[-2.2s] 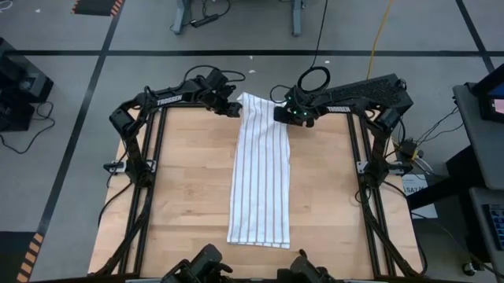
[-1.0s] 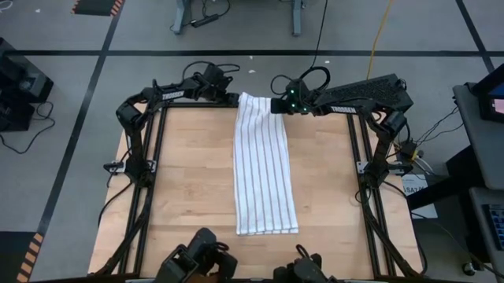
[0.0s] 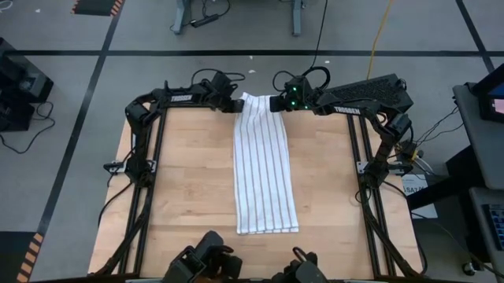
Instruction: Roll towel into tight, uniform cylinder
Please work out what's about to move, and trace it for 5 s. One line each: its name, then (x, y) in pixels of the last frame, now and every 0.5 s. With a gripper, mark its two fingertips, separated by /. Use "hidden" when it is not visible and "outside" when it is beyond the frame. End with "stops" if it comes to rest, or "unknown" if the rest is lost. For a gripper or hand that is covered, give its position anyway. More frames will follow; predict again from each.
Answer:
robot's left gripper: (237, 111)/(238, 111) (231, 119)/(236, 119) (233, 118)/(239, 118) (239, 109)/(239, 109) (234, 108)/(234, 108) (235, 116)/(238, 117) (223, 154)/(226, 156) (224, 179)/(227, 182) (227, 196)/(235, 199) (231, 205)/(240, 208) (233, 211)/(242, 213)
robot's right gripper: (273, 103)/(273, 103) (273, 106)/(273, 106) (274, 109)/(274, 109) (271, 105)/(271, 105) (274, 104)/(274, 104) (279, 116)/(285, 116) (289, 148)/(296, 145) (290, 193)/(297, 190) (291, 213)/(298, 212) (286, 217)/(292, 216) (287, 214)/(289, 214)

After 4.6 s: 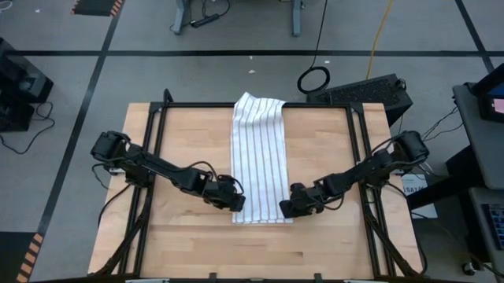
white striped towel: (260, 160) (258, 160) (257, 160) (257, 161) (257, 162) (257, 161) (257, 160) (257, 150) (258, 139) (258, 128) (261, 136)
robot's left gripper: (233, 206)/(242, 209) (232, 213)/(241, 216) (223, 212)/(233, 215) (225, 213)/(234, 213) (224, 216)/(234, 218) (229, 222)/(230, 223) (235, 213)/(235, 213) (244, 173)/(244, 173) (240, 111)/(240, 111) (247, 139)/(247, 139) (241, 96)/(241, 96)
robot's right gripper: (285, 217)/(292, 216) (288, 213)/(288, 213) (288, 213)/(288, 213) (284, 217)/(284, 217) (284, 219)/(284, 219) (284, 219)/(284, 219) (280, 214)/(280, 214) (274, 184)/(274, 184) (285, 124)/(285, 124) (286, 128)/(286, 128) (297, 80)/(297, 80)

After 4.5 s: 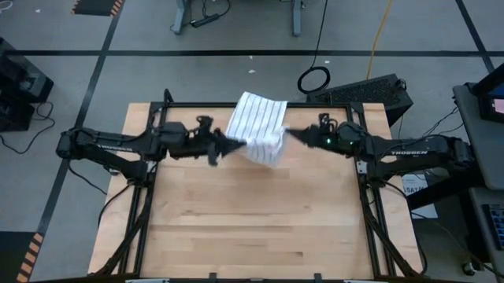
white striped towel: (258, 128) (261, 136) (263, 144) (265, 152) (263, 159) (259, 166) (254, 173) (248, 179) (244, 188) (243, 191) (242, 192)
robot's left gripper: (247, 139)/(247, 139) (241, 96)/(241, 96) (241, 163)/(241, 163) (238, 201)/(238, 201) (228, 211)/(228, 211) (224, 217)/(224, 218) (216, 227)/(216, 228) (203, 225)/(204, 229) (187, 236)/(190, 246) (209, 208)/(213, 219) (224, 158)/(232, 163)
robot's right gripper: (286, 128)/(286, 128) (297, 80)/(297, 80) (296, 122)/(296, 122) (307, 174)/(307, 174) (300, 204)/(300, 204) (293, 222)/(293, 222) (291, 230)/(296, 224) (281, 214)/(289, 209) (273, 200)/(281, 196) (273, 194)/(281, 189) (270, 144)/(279, 143)

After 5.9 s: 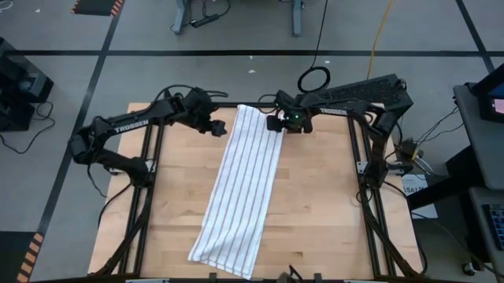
white striped towel: (242, 192) (242, 192) (242, 192) (242, 192) (243, 184) (244, 171) (245, 158) (245, 157) (244, 159) stops
robot's left gripper: (218, 130)/(227, 133) (223, 125)/(232, 127) (224, 121)/(232, 122) (229, 122)/(236, 124) (232, 128)/(235, 129) (242, 114)/(242, 114) (246, 89)/(246, 89) (238, 84)/(238, 84) (236, 87)/(238, 88) (232, 110)/(235, 113) (220, 146)/(220, 147)
robot's right gripper: (277, 132)/(286, 133) (276, 134)/(285, 134) (278, 132)/(281, 132) (278, 131)/(278, 131) (277, 132)/(277, 132) (275, 123)/(275, 123) (277, 90)/(277, 90) (277, 88)/(277, 88) (275, 89)/(277, 90) (270, 97)/(275, 97) (271, 135)/(275, 133)

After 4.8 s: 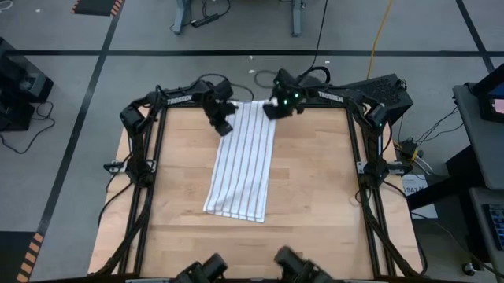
robot's left gripper: (224, 134)/(225, 136) (210, 162)/(210, 163) (222, 141)/(222, 142) (221, 151)/(222, 152) (218, 164)/(218, 165) (229, 167)/(230, 168) (232, 163)/(233, 164) (221, 179)/(222, 180) (229, 191)/(230, 192) (214, 206)/(217, 208) (214, 206)/(217, 208)
robot's right gripper: (270, 121)/(275, 121) (266, 133)/(270, 131) (272, 115)/(273, 115) (278, 89)/(278, 89) (275, 101)/(275, 101) (278, 96)/(278, 96) (285, 125)/(285, 125) (294, 160)/(294, 160) (297, 180)/(297, 180) (288, 195)/(288, 195) (278, 205)/(279, 205)

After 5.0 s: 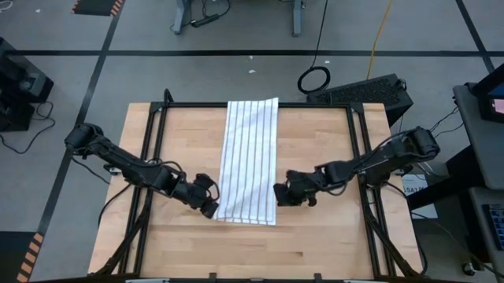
robot's right gripper: (278, 205)/(279, 205) (279, 213)/(284, 214) (270, 214)/(275, 215) (268, 216)/(272, 218) (269, 218)/(273, 219) (269, 217)/(274, 218) (268, 221)/(273, 222) (266, 223)/(270, 225) (269, 220)/(274, 221) stops

